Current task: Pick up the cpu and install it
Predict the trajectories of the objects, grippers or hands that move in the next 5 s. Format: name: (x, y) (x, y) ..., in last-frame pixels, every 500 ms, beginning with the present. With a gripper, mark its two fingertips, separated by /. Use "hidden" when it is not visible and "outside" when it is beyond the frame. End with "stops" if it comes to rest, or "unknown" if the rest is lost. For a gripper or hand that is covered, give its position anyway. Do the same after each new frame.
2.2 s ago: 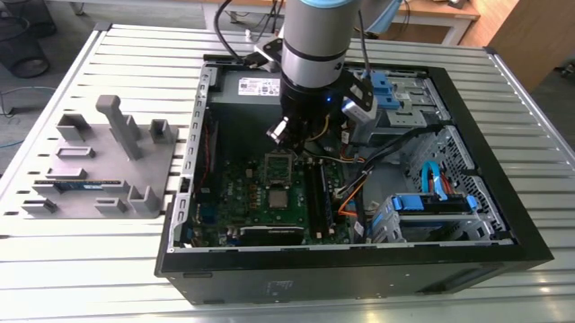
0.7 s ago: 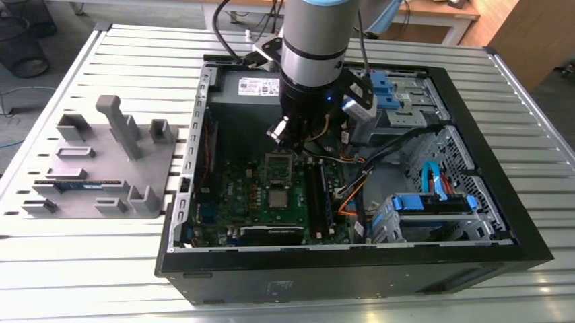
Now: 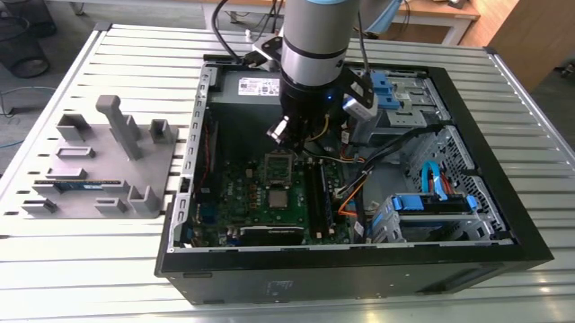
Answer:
metal CPU socket cover: (279, 170) (279, 170) (279, 170) (279, 170) (279, 171) (279, 171) (279, 172) (279, 174) (279, 176) (278, 183) (278, 193)
gripper: (300, 152)/(299, 152) (300, 152)/(299, 152) (300, 153)/(299, 154) (300, 155)/(300, 155) (300, 156)/(300, 157) (300, 159)/(300, 159) (300, 161)/(300, 162) (301, 164)/(300, 164) (301, 167)/(301, 167) (301, 170)/(301, 170) (301, 172)/(301, 173)

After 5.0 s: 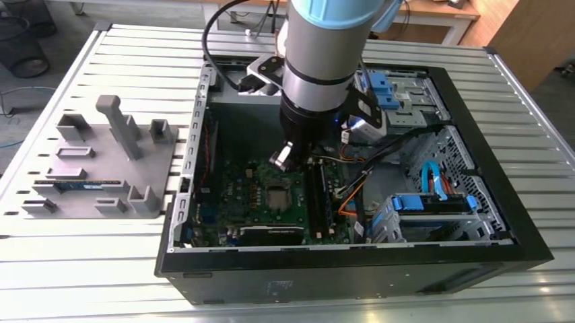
gripper: (301, 172)/(301, 173) (301, 174)/(301, 174) (301, 174)/(301, 174) (301, 174)/(301, 174) (301, 174)/(300, 174) (297, 176)/(297, 176) (291, 177)/(291, 177) (287, 180)/(286, 180) stops

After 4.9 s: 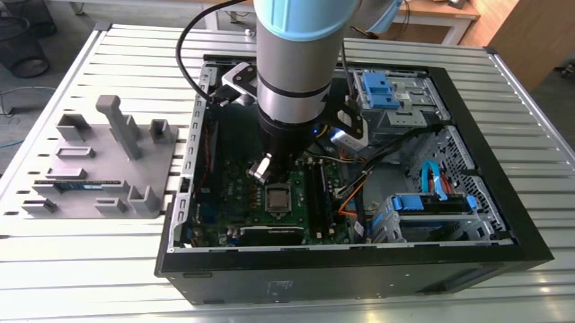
gripper: (285, 182)/(285, 183) (285, 182)/(285, 183) (286, 180)/(285, 180) (286, 177)/(286, 178) (286, 175)/(286, 176) (286, 173)/(286, 174) (286, 170)/(286, 170) (286, 167)/(286, 167) (288, 165)/(287, 165) stops

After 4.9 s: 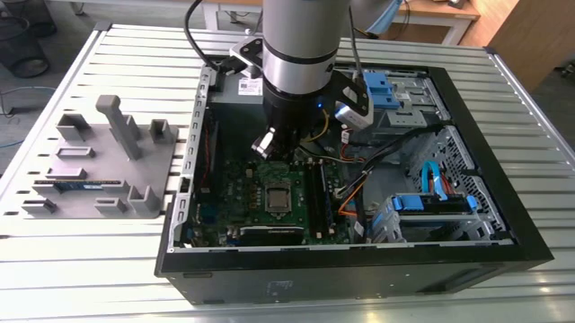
gripper: (289, 163)/(289, 163) (290, 161)/(290, 161) (291, 158)/(291, 158) (294, 156)/(294, 156) (298, 155)/(298, 155) stops

